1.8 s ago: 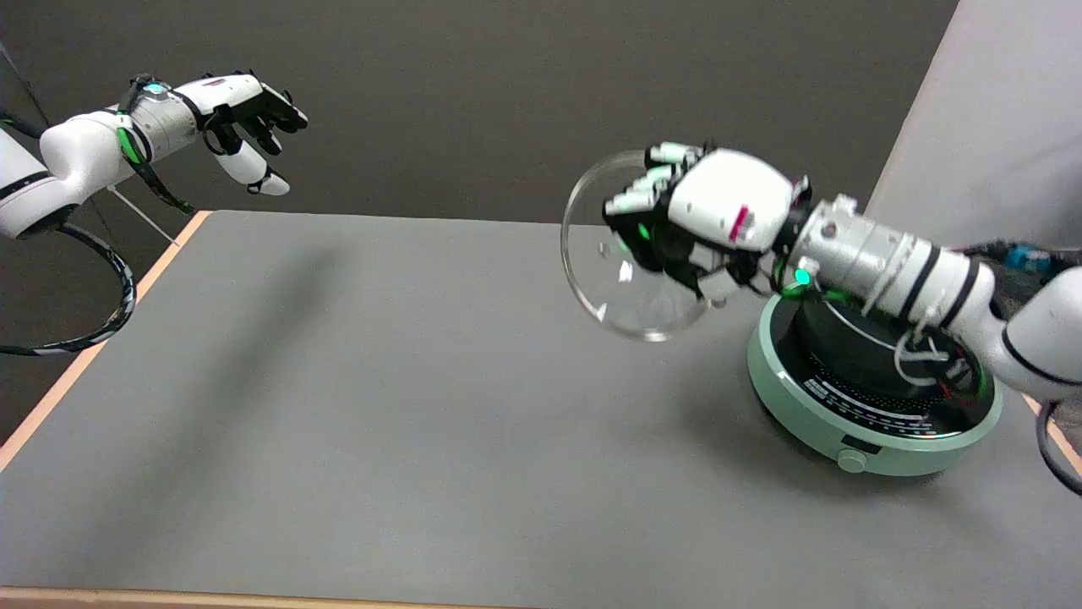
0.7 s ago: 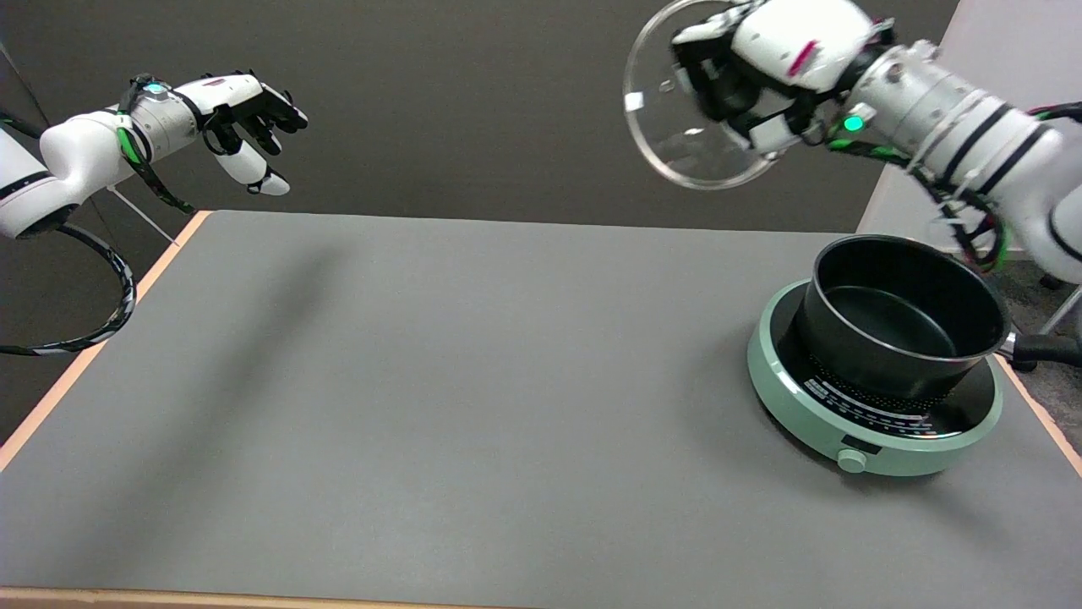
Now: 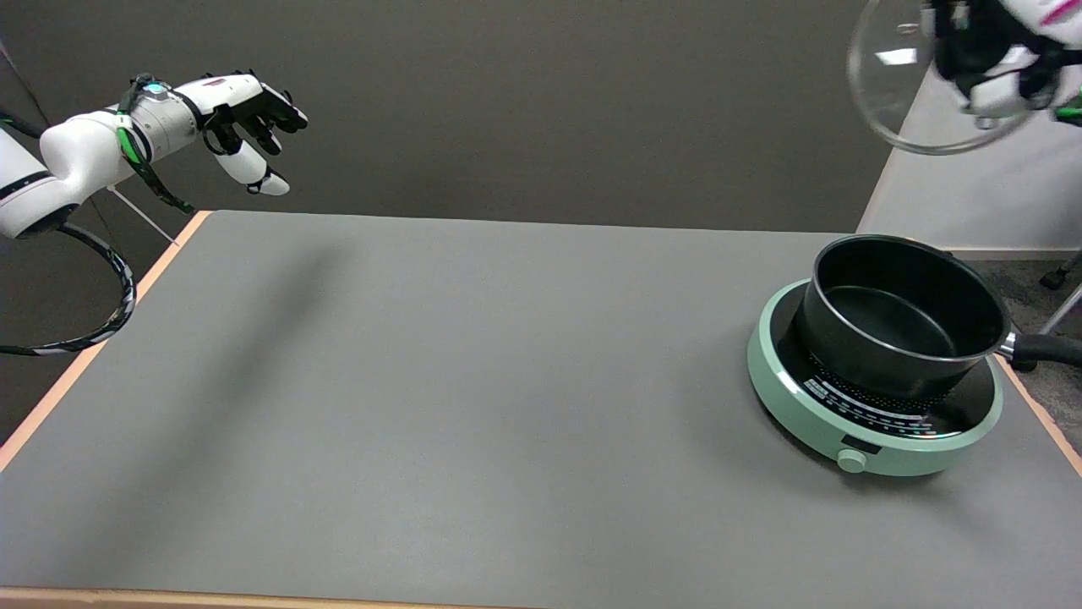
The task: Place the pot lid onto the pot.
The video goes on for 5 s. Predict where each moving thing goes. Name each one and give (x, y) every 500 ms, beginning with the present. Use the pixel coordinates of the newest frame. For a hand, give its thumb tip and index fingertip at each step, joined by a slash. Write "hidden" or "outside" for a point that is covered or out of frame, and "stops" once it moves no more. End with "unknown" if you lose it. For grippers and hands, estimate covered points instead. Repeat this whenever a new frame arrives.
glass pot lid: (943, 56) (1019, 59) (1080, 64) (1076, 86) (1020, 132) (960, 170) (938, 185) (916, 200) (928, 214) (938, 228) (940, 244)
right robot hand: (952, 86)/(928, 24) outside outside outside outside (970, 184)/(972, 132) (952, 200)/(943, 150) (933, 217)/(913, 167) (941, 225)/(917, 178) (948, 234)/(919, 188) (952, 245)/(912, 202)

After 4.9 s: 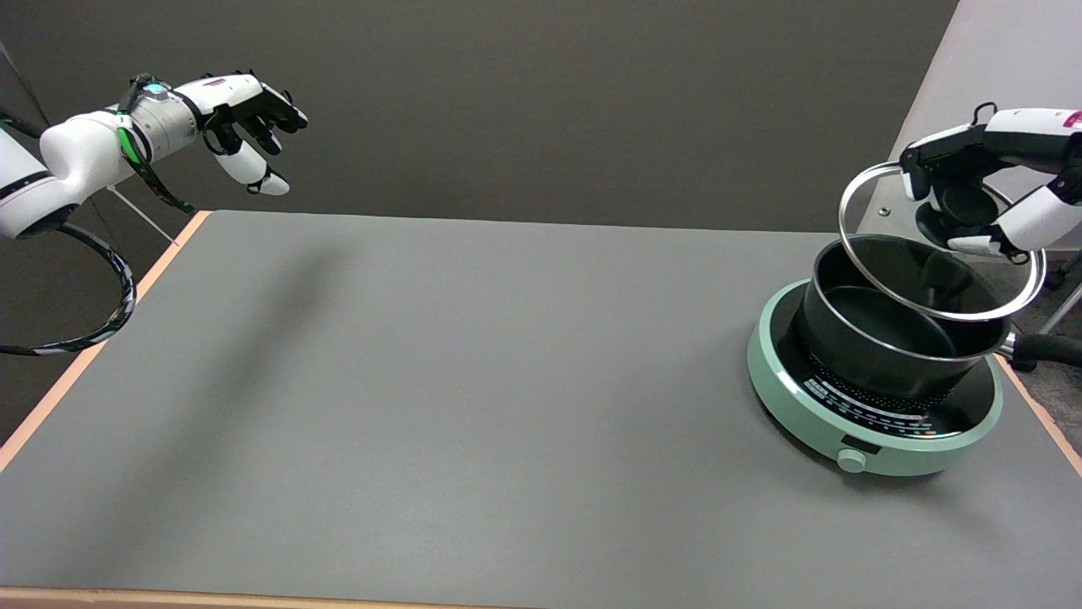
glass pot lid: (942, 240) (933, 260) (927, 274) (923, 277) (919, 281) (917, 285) (915, 289) stops
right robot hand: (953, 242)/(915, 198) (946, 259)/(903, 216) (940, 270)/(895, 229) (936, 272)/(891, 233) (932, 273)/(887, 238) (928, 276)/(885, 242) (926, 280)/(884, 246) (923, 284)/(880, 248) (921, 285)/(879, 250) (925, 287)/(878, 251) (930, 288)/(877, 252)

